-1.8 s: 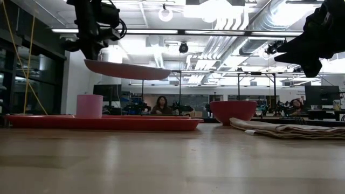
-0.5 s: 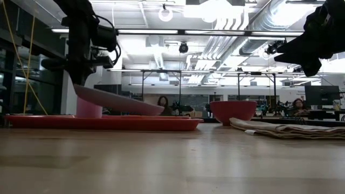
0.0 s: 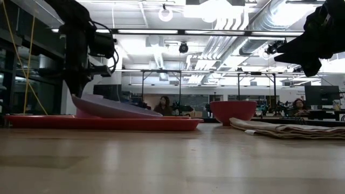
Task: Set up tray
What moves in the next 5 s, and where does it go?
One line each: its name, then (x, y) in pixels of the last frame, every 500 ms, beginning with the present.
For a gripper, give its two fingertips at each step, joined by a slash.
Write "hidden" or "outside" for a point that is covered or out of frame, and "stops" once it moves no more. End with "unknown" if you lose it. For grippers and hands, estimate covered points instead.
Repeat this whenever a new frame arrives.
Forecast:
lavender plate: (116, 108) (116, 110) (116, 111) (116, 113) stops
robot's left gripper: (74, 101)/(74, 101) (75, 107)/(75, 107) (73, 107)/(75, 107) (71, 107)/(75, 107) (63, 107)/(71, 107) (66, 102)/(74, 101) (82, 60)/(88, 57) (76, 29)/(80, 23) (78, 15)/(81, 8) outside outside

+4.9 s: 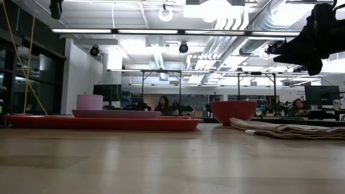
robot's left gripper: outside outside (89, 5)/outside (92, 22)/(91, 14) (87, 22)/(86, 14) (86, 25)/(85, 18) (86, 32)/(86, 26) (81, 58)/(83, 53) (76, 69)/(78, 65) (75, 73)/(78, 68) (75, 73)/(77, 69)
robot's right gripper: (273, 54)/(274, 59) (271, 41)/(273, 46) (272, 35)/(274, 40) (273, 30)/(276, 34) (271, 20)/(274, 23) (268, 15)/(272, 17) (268, 17)/(273, 19) (270, 18)/(275, 20) (271, 18)/(276, 20) (258, 14)/(264, 15) (240, 34)/(245, 35)

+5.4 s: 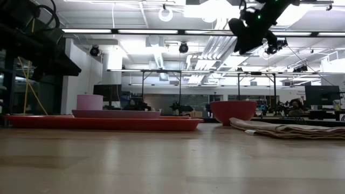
robot's left gripper: (75, 73)/(78, 69) (78, 70)/(81, 66) (88, 70)/(90, 66) (87, 67)/(89, 62) stops
robot's right gripper: (234, 54)/(238, 55) (236, 58)/(240, 59) (237, 60)/(241, 60) (240, 72)/(245, 72) (240, 88)/(246, 88) (243, 101)/(251, 101) (245, 108)/(253, 108) (244, 109)/(250, 109) (246, 109)/(250, 109) stops

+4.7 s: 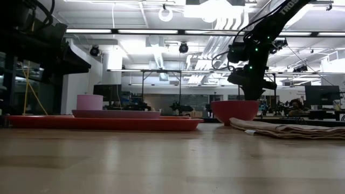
red bowl: (235, 112) (236, 112) (220, 88) (203, 69) (183, 65) (164, 61) (148, 58) (144, 59) (140, 60) stops
robot's left gripper: (86, 69)/(88, 64) (86, 69)/(88, 64) (86, 69)/(88, 64) (86, 69)/(88, 64) (87, 67)/(89, 61) (91, 54)/(92, 46) (91, 27)/(91, 18) (104, 18)/(107, 11) (109, 21)/(114, 17) (115, 34)/(121, 30) (111, 40)/(118, 37)
robot's right gripper: (248, 109)/(248, 109) (246, 104)/(246, 104) (234, 87)/(234, 87) (212, 64)/(212, 64) (183, 63)/(183, 63) (168, 57)/(168, 57) (160, 60)/(160, 60) (153, 57)/(153, 57) stops

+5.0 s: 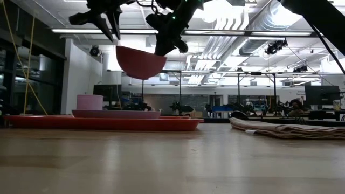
red bowl: (141, 63) (138, 60) (135, 63) (135, 66) (136, 67) (134, 60) (131, 48) (122, 51) (114, 54) (115, 71) (116, 88)
robot's left gripper: (111, 40)/(118, 37) (110, 42)/(117, 40) (109, 47)/(116, 45) (108, 55)/(115, 54) (108, 55)/(115, 54) (106, 55)/(113, 54) (110, 57)/(112, 56) (109, 57)/(111, 56) (92, 57)/(95, 58) (93, 69)/(95, 69) (95, 89)/(97, 89)
robot's right gripper: (154, 57)/(154, 57) (151, 56)/(151, 56) (147, 60)/(147, 60) (149, 62)/(149, 62) (149, 62)/(149, 62) (143, 55)/(143, 55) (143, 48)/(143, 48) (142, 47)/(142, 47) (142, 46)/(143, 47) (159, 60)/(161, 60) (160, 60)/(162, 61)

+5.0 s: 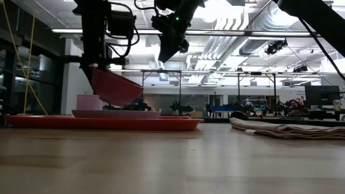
red bowl: (116, 88) (118, 96) (119, 101) (119, 101) (118, 102) stops
robot's left gripper: (95, 89)/(97, 89) (97, 102)/(100, 102) (97, 102)/(100, 102) (97, 102)/(100, 102) (94, 102)/(101, 103) (92, 102)/(105, 103) (90, 102)/(105, 103) (86, 101)/(100, 103) (82, 100)/(96, 103) (88, 92)/(102, 95) (88, 65)/(101, 69)
robot's right gripper: (160, 60)/(162, 61) (160, 61)/(163, 61) (161, 61)/(163, 62) (160, 61)/(162, 61) (160, 60)/(162, 61) (159, 60)/(161, 61) (159, 60)/(161, 61) (159, 60)/(161, 61) (158, 60)/(161, 60) (158, 59)/(160, 60) (167, 65)/(169, 65)

